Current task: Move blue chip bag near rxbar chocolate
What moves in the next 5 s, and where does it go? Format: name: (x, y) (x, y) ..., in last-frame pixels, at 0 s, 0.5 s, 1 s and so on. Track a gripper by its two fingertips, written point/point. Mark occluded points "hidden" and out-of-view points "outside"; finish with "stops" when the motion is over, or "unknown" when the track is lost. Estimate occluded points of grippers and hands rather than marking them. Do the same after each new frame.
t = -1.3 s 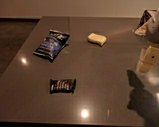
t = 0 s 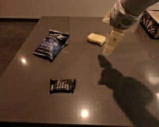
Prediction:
blue chip bag: (52, 45) (52, 45) (52, 45) (52, 45) (52, 45) (52, 45) (53, 46) (55, 46) (59, 47) (64, 53) (69, 61)
robot gripper: (103, 21)/(105, 54) (88, 20)/(92, 51) (73, 22)/(81, 50) (62, 25)/(72, 50) (53, 28)/(65, 51) (50, 33)/(62, 52) (52, 41)/(59, 52) (55, 43)/(61, 50) (60, 44)/(64, 50) (66, 49)/(71, 55) (70, 55)/(76, 63)

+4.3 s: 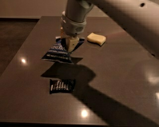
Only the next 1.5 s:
blue chip bag: (63, 50) (67, 58) (70, 62) (72, 65)
robot gripper: (65, 47)/(69, 53) (69, 53)/(74, 60) (67, 50)/(78, 65) (61, 43)/(80, 68)

